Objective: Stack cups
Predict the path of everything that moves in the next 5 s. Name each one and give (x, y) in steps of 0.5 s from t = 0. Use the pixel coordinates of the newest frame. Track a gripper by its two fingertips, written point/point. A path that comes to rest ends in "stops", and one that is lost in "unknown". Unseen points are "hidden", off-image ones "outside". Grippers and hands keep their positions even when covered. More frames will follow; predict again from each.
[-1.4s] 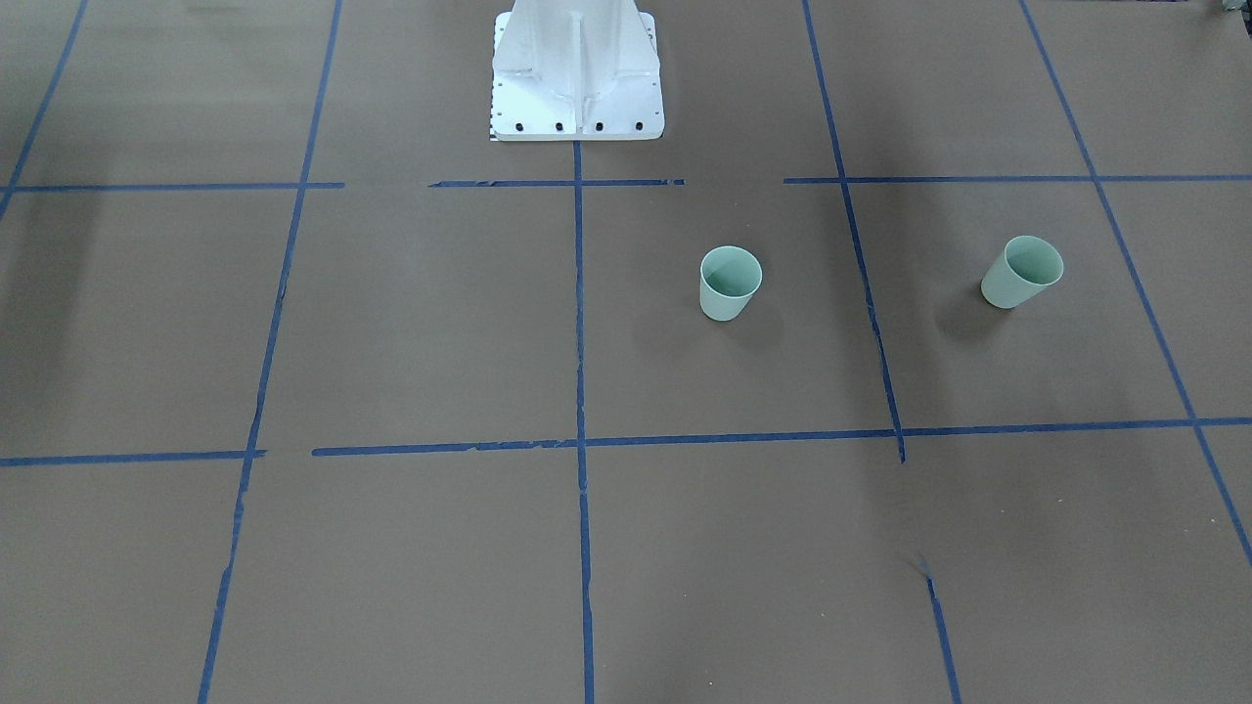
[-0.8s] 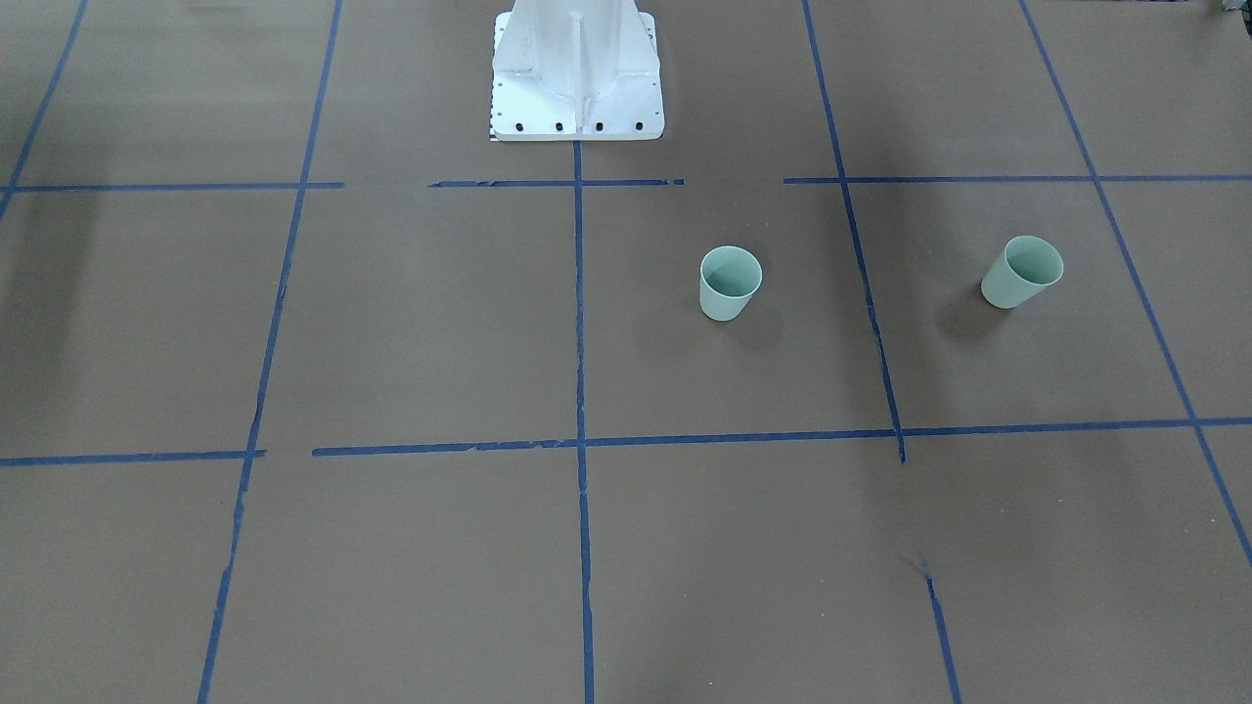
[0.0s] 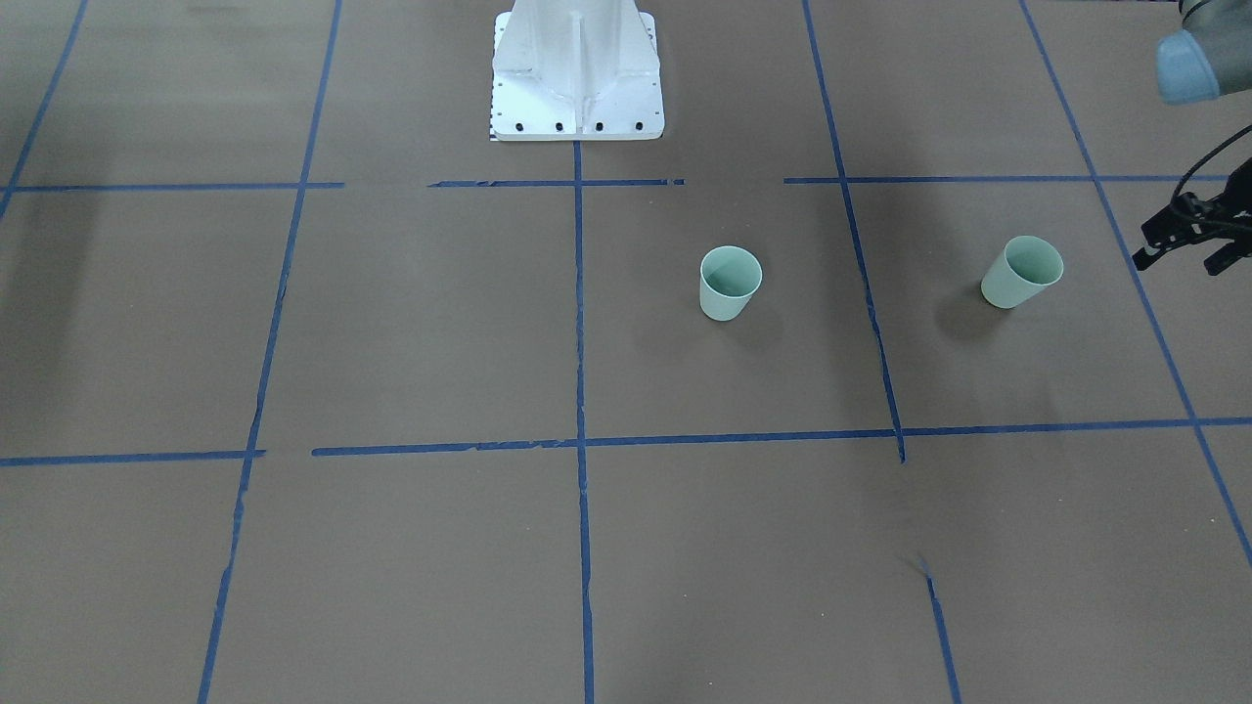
mint green cup: (1021, 272) (1021, 272) (1021, 272) (1020, 272) (1019, 272) (973, 271) (914, 270) (848, 267) (769, 254) (751, 250) (740, 253)
robot's left gripper: (1208, 270)/(1140, 264) (1138, 280)/(1074, 276) (1107, 272)/(1048, 267) (1072, 272)/(1056, 270) (1060, 268)/(1058, 268) (1046, 257)/(1045, 257) (1003, 249)/(1002, 249) (875, 253)/(874, 253) (801, 237)/(800, 238) (778, 232)/(777, 232) (774, 232)/(771, 232)

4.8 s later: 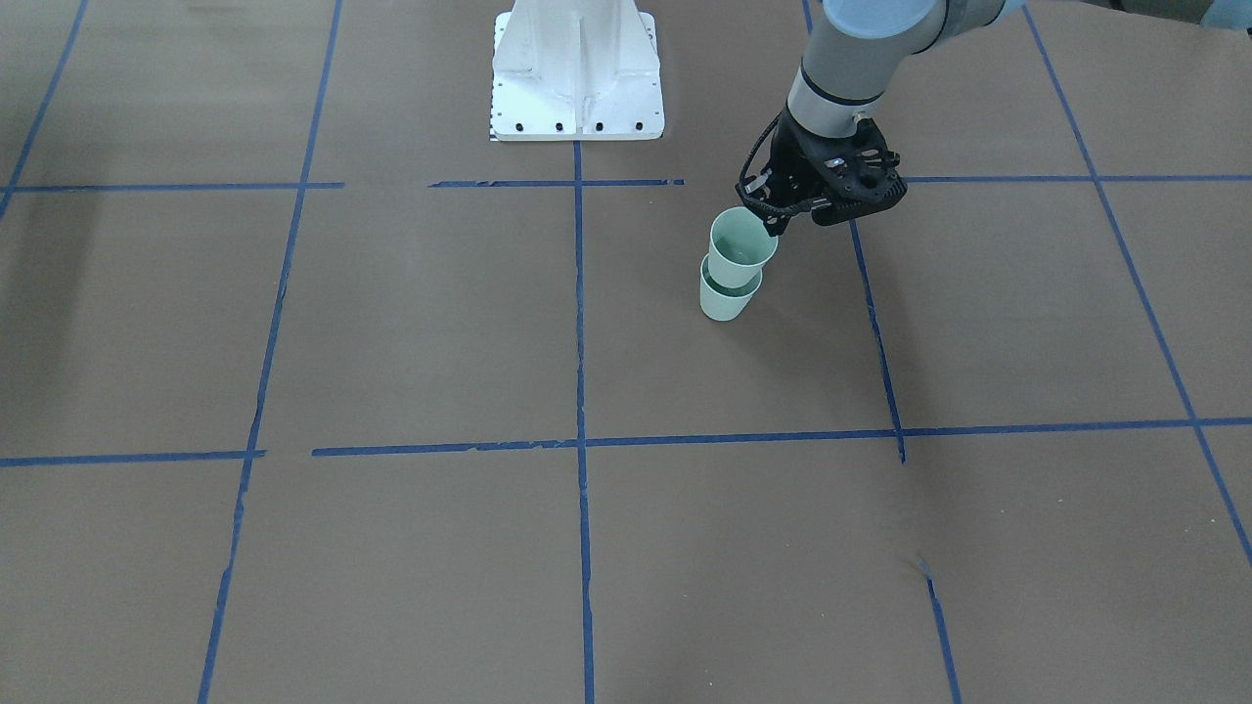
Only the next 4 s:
mint green cup: (741, 248) (739, 258) (737, 268) stops
robot's left gripper: (774, 230)/(772, 231) (792, 229)/(757, 238) (841, 225)/(773, 238) (1013, 243)/(937, 242) (1247, 222)/(1168, 218) outside outside stops

